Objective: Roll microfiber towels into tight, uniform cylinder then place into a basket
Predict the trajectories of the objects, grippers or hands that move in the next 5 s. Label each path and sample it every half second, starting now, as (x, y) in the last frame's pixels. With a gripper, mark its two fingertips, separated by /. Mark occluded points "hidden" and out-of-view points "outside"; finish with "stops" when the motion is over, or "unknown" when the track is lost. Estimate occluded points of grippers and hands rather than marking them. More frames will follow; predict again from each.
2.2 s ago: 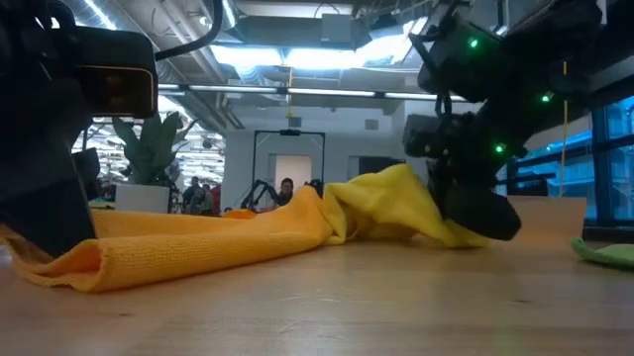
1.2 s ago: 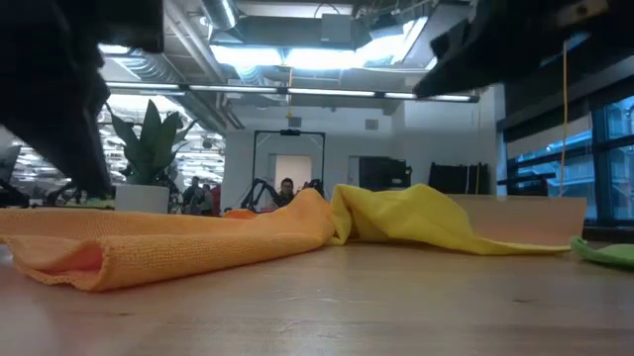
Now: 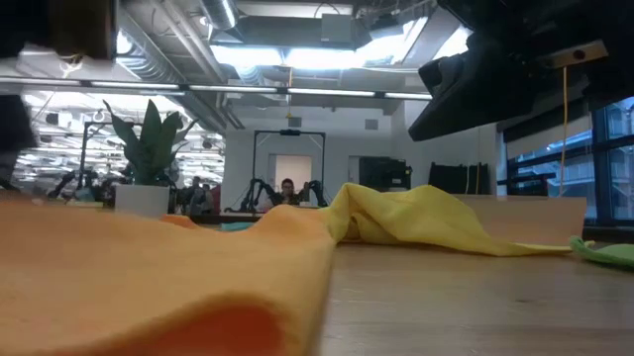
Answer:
orange microfiber towel: (154, 277) (154, 278) (154, 279) (154, 279) (154, 279) (154, 279) (154, 279) (154, 279) (154, 279) (140, 279) (127, 280)
robot's left gripper: outside (19, 137)/(5, 125) (7, 169)/outside (37, 172)/(21, 168) (1, 215)/outside outside outside outside outside outside outside
robot's right gripper: (414, 137)/(413, 137) (415, 132)/(414, 132) (422, 127)/(422, 127) (428, 126)/(428, 126) (431, 125)/(431, 125) (431, 125)/(431, 125) (432, 125)/(431, 125) (432, 126)/(431, 126) (432, 126)/(431, 126) (432, 126)/(431, 126) (375, 107)/(374, 107)

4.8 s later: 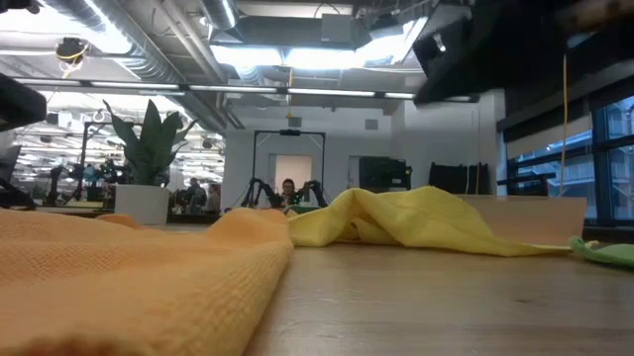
orange microfiber towel: (127, 280) (127, 280) (121, 274) (115, 268) (113, 267) (103, 261) (107, 275) stops
robot's left gripper: outside outside outside outside outside outside outside outside (81, 166)/(76, 166) (98, 197)/(97, 198) (88, 213)/(88, 215)
robot's right gripper: (414, 96)/(414, 96) (278, 157)/(277, 157) (248, 235)/(248, 235) (250, 246)/(250, 246) stops

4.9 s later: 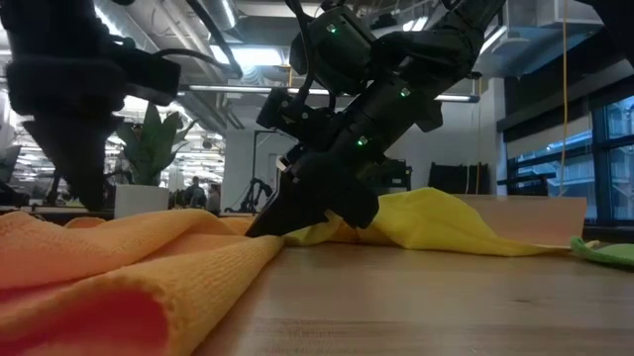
robot's left gripper: (92, 209)/(93, 210) (85, 235)/(84, 237) (80, 215)/(80, 215) (73, 189)/(73, 189) (71, 187)/(71, 187) (70, 182)/(63, 188) (24, 140)/(11, 137) outside outside outside outside
robot's right gripper: (247, 243)/(247, 243) (245, 241)/(245, 241) (244, 235)/(244, 235) (214, 184)/(214, 184) (213, 177)/(213, 177) (217, 177)/(216, 177) (296, 199)/(295, 199) (308, 190)/(306, 189) (281, 166)/(260, 155) (274, 165)/(251, 152) (233, 131)/(214, 120)

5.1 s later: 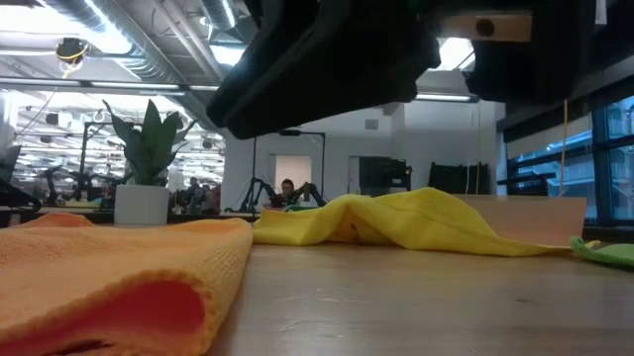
orange microfiber towel: (111, 283) (110, 283) (108, 283) (107, 282) (105, 278) (104, 276) (104, 276) (103, 274) (103, 274) (99, 250) (95, 221)
robot's right gripper: (232, 130)/(213, 120) (268, 219)/(237, 198) (253, 288)/(206, 243) (202, 338)/(167, 285) (183, 305)/(182, 303) (182, 302)/(181, 302) (181, 302)/(181, 301) (180, 298)/(180, 298) (180, 298)/(180, 298) (174, 293)/(174, 293) (149, 143)/(149, 143)

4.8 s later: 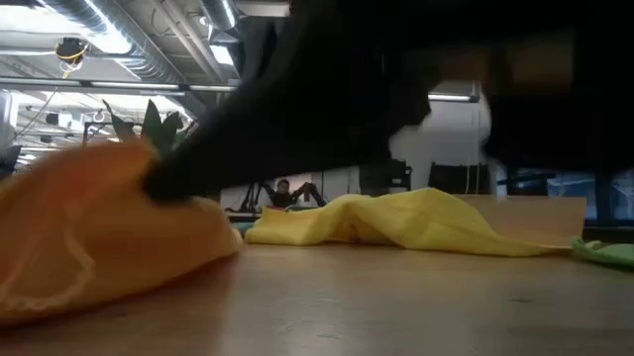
orange microfiber towel: (97, 235) (91, 200) (94, 215) (95, 220) (94, 223) (93, 227) (94, 228) (95, 229) (95, 231) (95, 231) (98, 237)
robot's right gripper: (153, 181)/(153, 181) (141, 129)/(141, 129) (163, 167)/(163, 167) (190, 201)/(190, 201) (203, 213)/(203, 213) (206, 244)/(206, 244) (209, 251)/(209, 251) stops

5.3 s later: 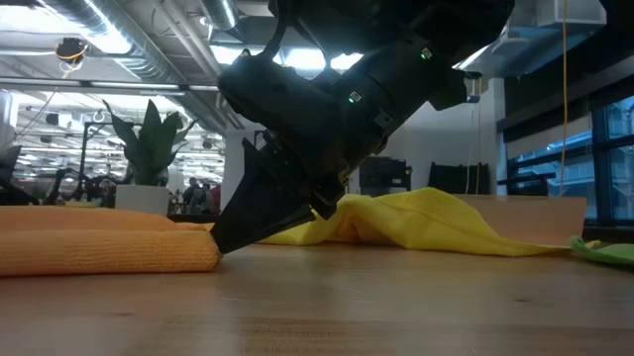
robot's right gripper: (211, 254)/(211, 254) (202, 253)/(208, 255) (198, 211)/(209, 218) (189, 189)/(186, 183) (180, 235)/(175, 219) (179, 263)/(177, 244) (190, 262)/(190, 243) (191, 262)/(190, 244) (191, 262)/(191, 244) (190, 262)/(190, 244) (191, 261)/(190, 252)

